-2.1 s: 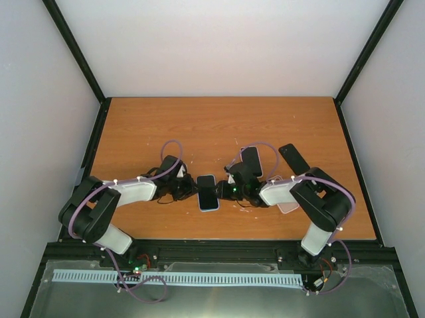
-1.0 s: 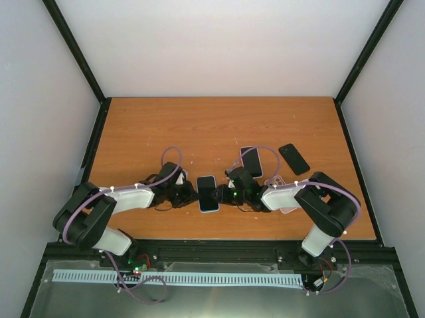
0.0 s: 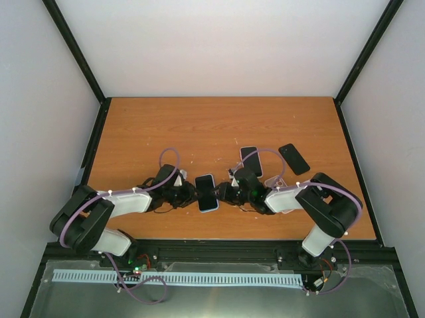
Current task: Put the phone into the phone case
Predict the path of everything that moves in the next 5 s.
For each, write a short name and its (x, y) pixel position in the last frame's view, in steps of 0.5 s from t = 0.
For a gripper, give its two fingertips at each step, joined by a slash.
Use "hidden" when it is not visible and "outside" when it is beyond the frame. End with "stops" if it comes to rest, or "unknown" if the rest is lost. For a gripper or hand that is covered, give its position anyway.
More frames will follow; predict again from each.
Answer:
phone in light blue case: (207, 193) (204, 192) (203, 193) (204, 193) (207, 185) (211, 188) (211, 187) (211, 178) (208, 170) (208, 171) (203, 168)
robot's left gripper: (198, 199)/(203, 195) (197, 200)/(202, 196) (196, 202)/(201, 199) (193, 199)/(203, 190) (188, 179)/(196, 173) (196, 175)/(197, 174) (197, 175)/(197, 175) (196, 184)/(198, 183) (199, 189)/(199, 188) (198, 189)/(199, 189) (195, 186)/(196, 186)
robot's right gripper: (209, 192)/(215, 195) (206, 189)/(211, 192) (204, 196)/(208, 197) (207, 199)/(208, 200) (214, 189)/(214, 190) (218, 195)/(217, 194) (218, 195)/(218, 195) (217, 183)/(218, 184) (213, 176)/(213, 177) (213, 178)/(214, 178) (215, 176)/(222, 178)

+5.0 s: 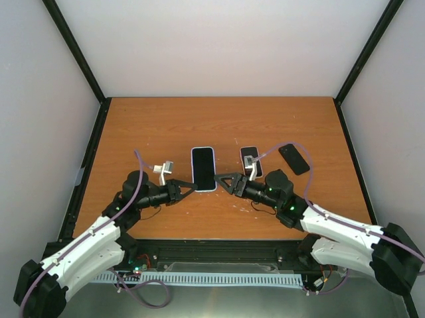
phone in light blue case: (204, 169) (193, 155) (185, 152) (185, 153) (183, 155) stops
robot's left gripper: (196, 187)/(196, 186) (187, 170)/(188, 169) (179, 163)/(180, 162) (180, 165)/(181, 163) (172, 166)/(183, 156) (164, 161)/(179, 150) (161, 168)/(177, 159) (164, 173)/(178, 165) stops
robot's right gripper: (215, 176)/(221, 179) (233, 176)/(253, 177) (258, 181)/(271, 180) (267, 185)/(275, 184) (265, 187)/(267, 187) (255, 187)/(256, 187) (258, 170)/(275, 169) (279, 155)/(302, 154) (283, 159)/(303, 154) (284, 158)/(302, 155) (284, 161)/(298, 162)

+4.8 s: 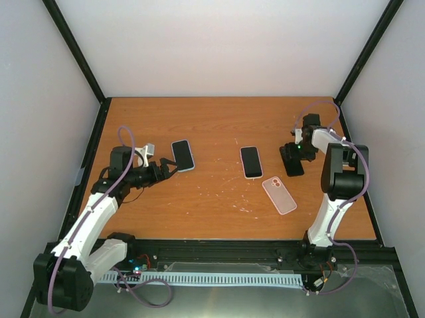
black phone: (292, 161) (290, 162) (289, 162) (286, 164) (281, 165) (257, 169) (217, 185) (201, 191) (200, 191) (196, 189) (193, 189)
robot's left gripper: (165, 173)/(179, 166) (165, 176)/(178, 168) (165, 176)/(178, 169) (165, 176)/(178, 168) (167, 180)/(179, 172) (171, 175)/(181, 167) (181, 168)/(188, 161) (187, 174)/(189, 171) (187, 174)/(187, 173) (183, 175)/(184, 174) (178, 176)/(178, 175)
robot's right gripper: (285, 159)/(300, 158) (280, 161)/(298, 162) (280, 164)/(297, 162) (279, 163)/(295, 162) (274, 169)/(290, 167) (252, 166)/(268, 161) (211, 193)/(221, 180) (195, 197)/(204, 183) (200, 197)/(213, 180) (245, 180)/(257, 172) (261, 189)/(270, 184)

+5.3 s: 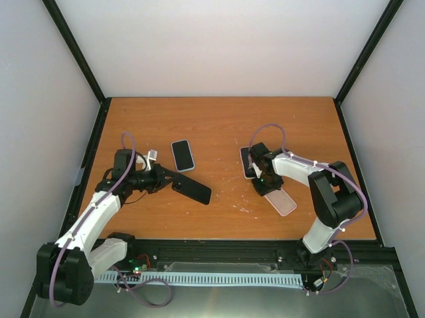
black phone: (191, 189) (189, 193) (190, 198) (191, 199) (193, 199) (194, 199) (201, 198) (227, 183) (233, 191) (229, 192) (221, 192)
pink phone case: (278, 197) (268, 198) (240, 198) (232, 197) (232, 197) (232, 197) (232, 197) (232, 197) (232, 197) (227, 197) (218, 197)
robot's left gripper: (177, 176)/(177, 175) (173, 182)/(174, 181) (174, 191)/(175, 190) (174, 193)/(174, 192) (174, 192)/(174, 191) (173, 192)/(174, 191) (172, 199)/(175, 176) (169, 191)/(176, 174) (175, 190)/(184, 177) (178, 189)/(187, 179) (180, 192)/(188, 183)
robot's right gripper: (261, 193)/(269, 189) (257, 190)/(258, 190) (216, 189)/(220, 187) (207, 197)/(214, 187) (198, 215)/(200, 200) (197, 201)/(197, 200) (202, 205)/(203, 203) (233, 184)/(234, 184) (237, 190)/(238, 190) (233, 191)/(234, 191) (226, 193)/(226, 193)

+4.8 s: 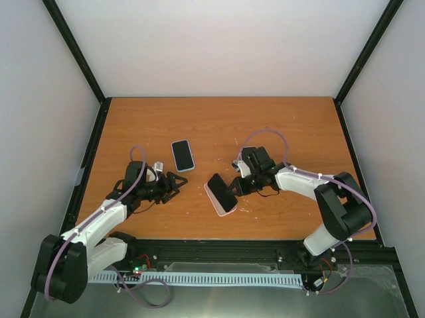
black phone: (222, 192) (218, 192) (215, 191) (211, 192) (211, 192) (215, 193) (216, 193) (214, 193) (213, 194) (208, 194) (206, 198)
pink phone case: (220, 197) (215, 197) (213, 195) (211, 193) (211, 193) (215, 194) (216, 194) (214, 194) (213, 195) (208, 195) (206, 199)
robot's left gripper: (179, 190)/(187, 181) (184, 194)/(191, 186) (199, 206)/(206, 198) (204, 203)/(210, 197) (201, 199)/(207, 194) (194, 195)/(200, 189) (195, 197)/(201, 191) (202, 197)/(206, 192) (203, 198)/(207, 193) (201, 201)/(206, 195) (198, 205)/(203, 200)
robot's right gripper: (228, 192)/(228, 192) (223, 192)/(224, 192) (222, 192)/(222, 192) (214, 193)/(214, 193) (214, 195)/(219, 196) (214, 192)/(226, 194) (217, 188)/(231, 191) (211, 189)/(224, 192) (211, 187)/(221, 193) (206, 181)/(215, 188) (203, 189)/(211, 193)

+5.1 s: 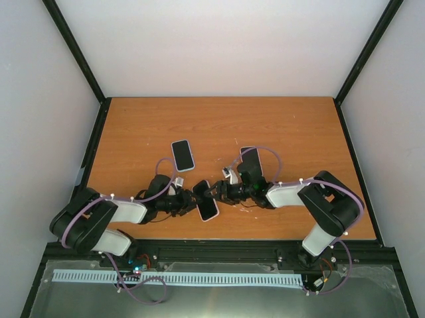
black phone: (205, 200) (204, 201) (204, 201) (204, 198) (203, 185) (203, 184) (204, 183) (205, 186) (205, 193) (206, 197) (206, 198)
pink phone case: (205, 201) (204, 201) (204, 201) (204, 198) (203, 185) (203, 184) (204, 183) (205, 186) (205, 193) (206, 197) (206, 198)
robot's left gripper: (197, 205)/(202, 200) (195, 205)/(200, 200) (195, 204)/(200, 199) (193, 204)/(200, 197) (194, 191)/(198, 186) (197, 188)/(197, 187) (199, 185)/(199, 185) (200, 183)/(200, 183) (200, 194)/(201, 194) (200, 198)/(201, 198) (200, 197)/(201, 198)
robot's right gripper: (204, 194)/(212, 198) (203, 198)/(208, 201) (207, 201)/(209, 201) (209, 199)/(210, 199) (211, 187)/(211, 187) (210, 186)/(213, 187) (209, 195)/(213, 196) (212, 197)/(214, 197) (215, 182)/(223, 181) (215, 179)/(221, 177) (220, 178)/(220, 178)

